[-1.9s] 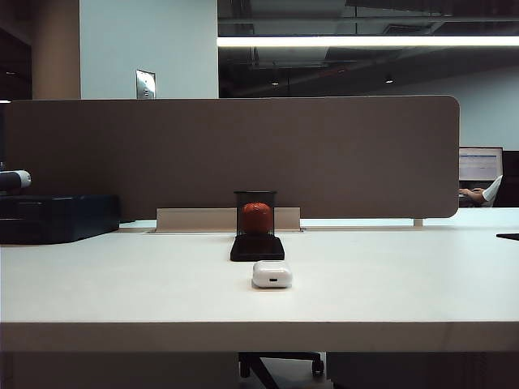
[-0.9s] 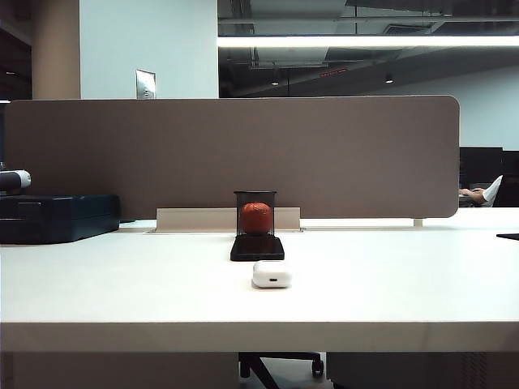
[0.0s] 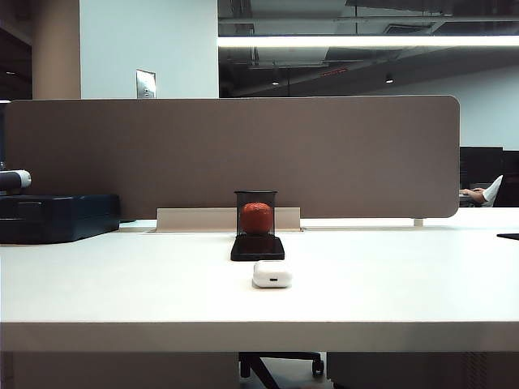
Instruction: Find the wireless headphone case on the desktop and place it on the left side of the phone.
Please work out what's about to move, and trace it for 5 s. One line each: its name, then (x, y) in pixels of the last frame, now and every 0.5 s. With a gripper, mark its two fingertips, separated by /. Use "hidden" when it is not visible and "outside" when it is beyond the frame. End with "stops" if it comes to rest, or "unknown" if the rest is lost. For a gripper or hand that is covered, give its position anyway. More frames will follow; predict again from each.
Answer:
robot's right gripper: outside outside outside outside outside (253, 77)/(275, 95) (236, 185)/(289, 195) (226, 210)/(299, 221) (228, 252)/(302, 257) (230, 259)/(302, 263) (229, 271)/(302, 274)

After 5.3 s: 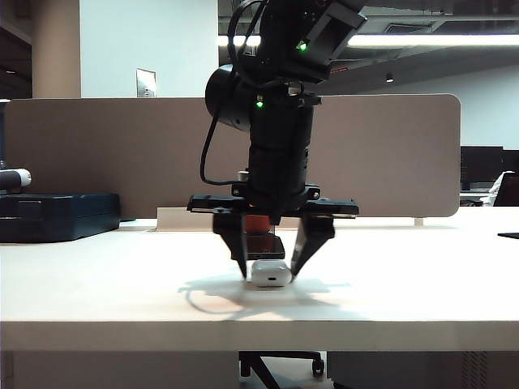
white wireless headphone case: (271, 273) (268, 273) (269, 266) (249, 220) (232, 181) (225, 166) (202, 164) (205, 194) (208, 219) (211, 230) (209, 235)
robot's right gripper: (243, 272)/(289, 274) (247, 272)/(284, 274) (249, 270)/(286, 271) (233, 226)/(269, 230) (205, 170)/(238, 177) (207, 161)/(237, 172) (185, 157)/(213, 168) (190, 188)/(216, 198) (194, 218)/(219, 226) (193, 221)/(217, 230) (192, 227)/(217, 236)

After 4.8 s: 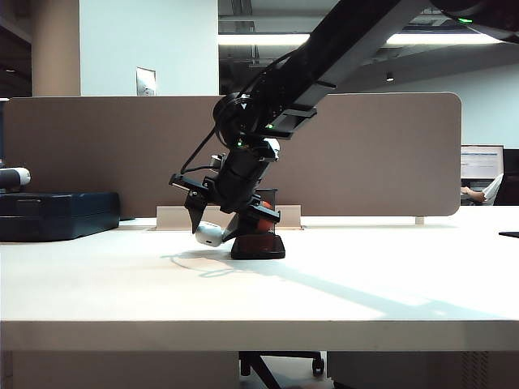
white wireless headphone case: (209, 234) (205, 239) (198, 245) stops
robot's right gripper: (192, 227)/(216, 236) (186, 229)/(215, 239) (186, 231)/(216, 242) (209, 185)/(236, 194) (256, 115)/(268, 119) (334, 34)/(336, 34) outside outside outside outside outside

